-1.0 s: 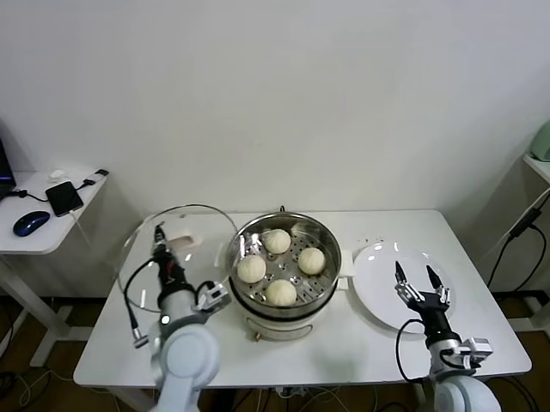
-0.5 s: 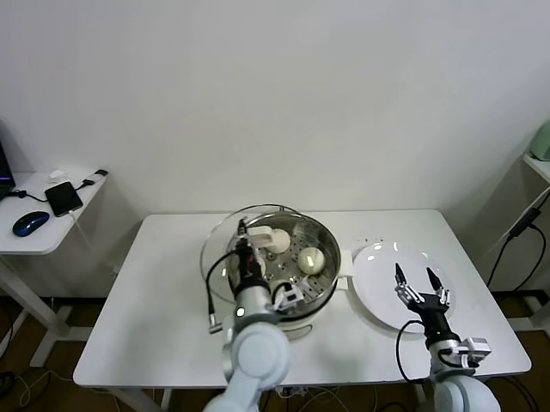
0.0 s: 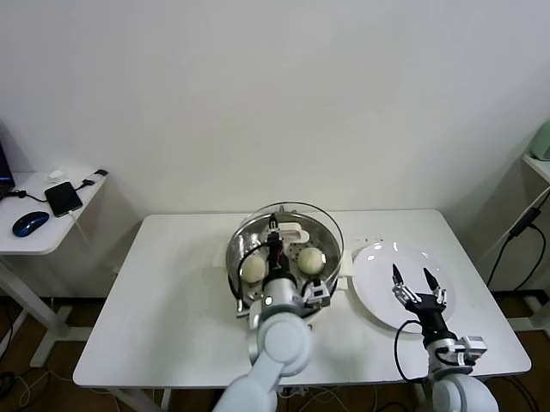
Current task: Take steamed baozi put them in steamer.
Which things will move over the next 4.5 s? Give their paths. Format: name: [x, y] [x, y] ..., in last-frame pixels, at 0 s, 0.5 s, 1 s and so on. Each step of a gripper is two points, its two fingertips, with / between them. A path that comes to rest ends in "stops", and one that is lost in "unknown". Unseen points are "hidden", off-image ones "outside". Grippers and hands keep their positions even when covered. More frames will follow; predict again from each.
robot's left gripper: [271, 217]/[272, 219] [275, 222]/[275, 225] [273, 226]/[274, 228] [271, 226]/[271, 229] [271, 228]/[271, 231] [272, 226]/[276, 241] [263, 224]/[274, 250] [193, 221]/[220, 243] [157, 266]/[195, 275] [149, 306]/[188, 310]
robot's right gripper: [427, 272]/[396, 267] [426, 271]/[396, 266] [425, 271]/[395, 266] [425, 271]/[395, 266] [425, 272]/[395, 267] [426, 270]/[395, 265] [424, 270]/[393, 265] [414, 269]/[383, 267] [412, 286]/[380, 285] [413, 304]/[380, 306]

